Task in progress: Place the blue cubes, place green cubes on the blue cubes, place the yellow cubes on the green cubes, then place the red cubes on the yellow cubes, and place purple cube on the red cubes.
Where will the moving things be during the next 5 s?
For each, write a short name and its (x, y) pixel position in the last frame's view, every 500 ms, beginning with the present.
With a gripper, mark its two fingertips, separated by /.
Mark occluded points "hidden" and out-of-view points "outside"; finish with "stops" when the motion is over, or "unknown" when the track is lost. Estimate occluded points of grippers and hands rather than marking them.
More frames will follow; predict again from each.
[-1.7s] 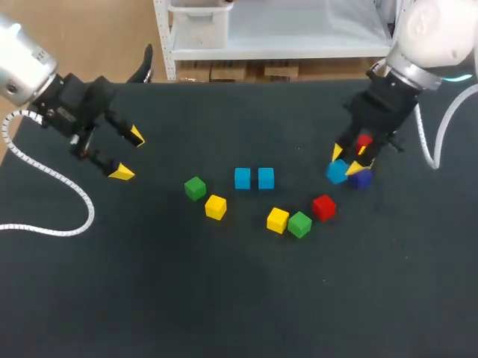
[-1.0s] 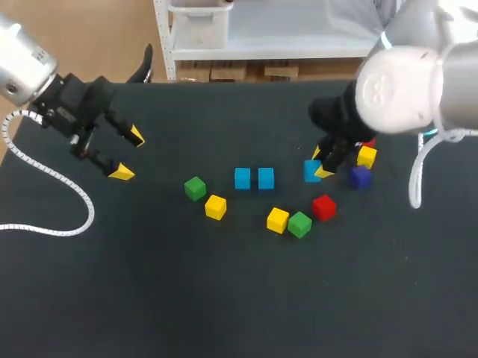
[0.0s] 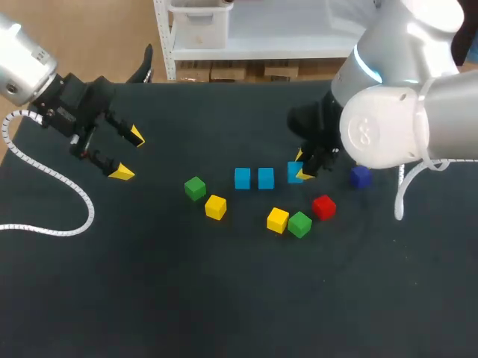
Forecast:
robot's right gripper: (301, 176)/(301, 165) (297, 179)/(296, 167) (296, 180)/(295, 169) (296, 180)/(295, 169) (295, 181)/(295, 170) (296, 181)/(295, 170) (296, 181)/(295, 170) (296, 182)/(294, 167) (300, 182)/(299, 163) (311, 177)/(311, 176) (303, 176)/(303, 176)

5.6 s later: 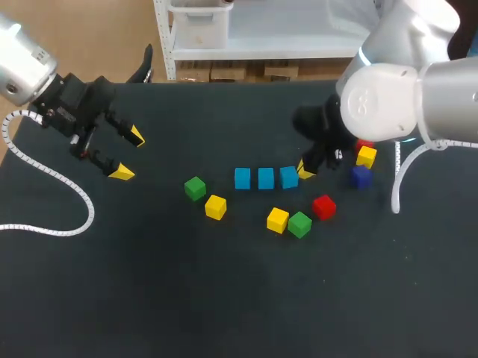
robot's left gripper: (140, 144)/(130, 175) (140, 144)/(130, 175) (140, 144)/(130, 175) (140, 144)/(130, 175) (140, 144)/(130, 175) (140, 144)/(130, 175) (140, 144)/(130, 175) (140, 144)/(130, 175) (147, 144)/(132, 177) (186, 154)/(158, 183) (201, 169)/(170, 194)
robot's right gripper: (301, 176)/(301, 176) (303, 179)/(303, 179) (301, 180)/(301, 180) (304, 178)/(304, 177) (322, 175)/(318, 153) (372, 173)/(361, 139) (408, 178)/(397, 143) (413, 180)/(402, 145) stops

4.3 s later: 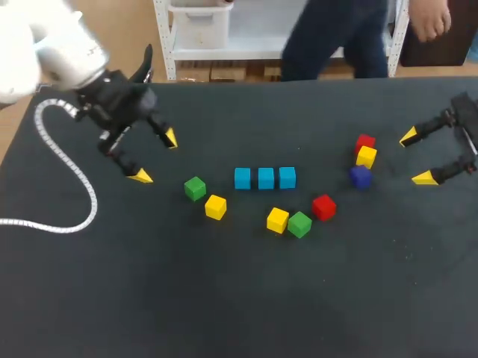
green cube: (195, 189) (195, 189) (195, 189) (195, 189) (195, 186) (196, 170) (201, 157) (221, 155) (243, 163) (253, 164) (254, 165)
robot's left gripper: (174, 148)/(150, 180) (196, 163)/(166, 190) (205, 172)/(172, 196) (209, 169)/(175, 192) (206, 178)/(181, 195) (200, 178)/(190, 186) (198, 151)/(193, 161) (215, 148)/(215, 159) (238, 159)/(238, 170) (250, 160)/(250, 171) (249, 160)/(249, 171)

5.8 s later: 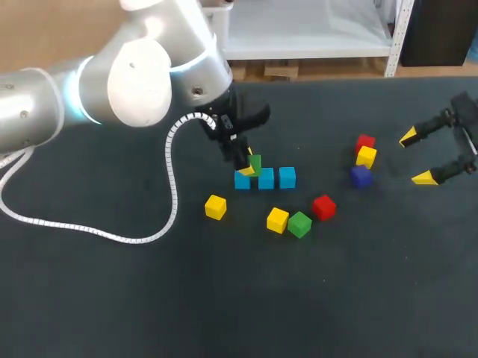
robot's left gripper: (250, 161)/(250, 171) (249, 162)/(249, 172) (249, 162)/(249, 172) (250, 162)/(250, 173) (250, 161)/(250, 175) (250, 156)/(250, 182) (249, 144)/(247, 174) (206, 128)/(199, 159) (178, 135)/(171, 167) (158, 133)/(148, 167) (146, 130)/(134, 164)

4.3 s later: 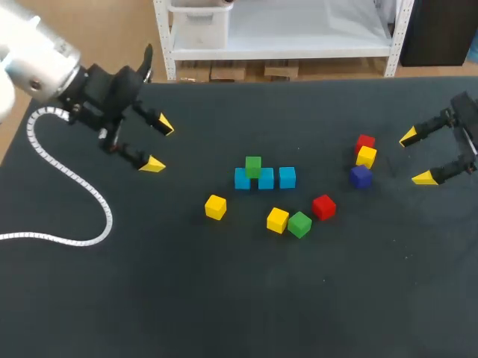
green cube: (300, 225) (300, 225) (300, 225) (300, 225) (300, 225) (300, 225) (300, 225) (300, 225) (301, 225) (301, 220) (299, 199)
robot's left gripper: (169, 133)/(161, 167) (146, 130)/(133, 164) stops
robot's right gripper: (413, 179)/(402, 145) (413, 179)/(402, 145) (413, 179)/(402, 144) (384, 171)/(356, 137) (351, 200)/(318, 165) (336, 224)/(300, 194) (324, 233)/(288, 205) (314, 230)/(293, 215) (313, 230)/(295, 217) (309, 226)/(297, 216) (307, 198)/(300, 187)

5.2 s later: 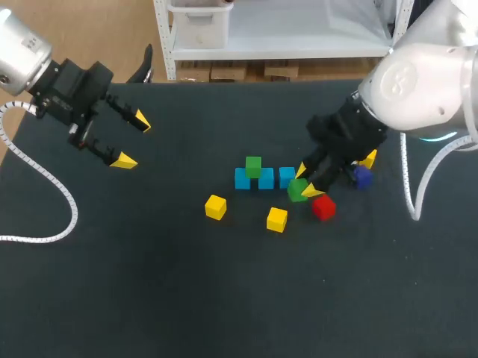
green cube: (298, 190) (294, 170) (285, 162) (281, 165) stops
robot's right gripper: (305, 194)/(300, 182) (300, 174)/(296, 162) (290, 165)/(287, 154) (286, 168)/(284, 157) (284, 172)/(282, 161) stops

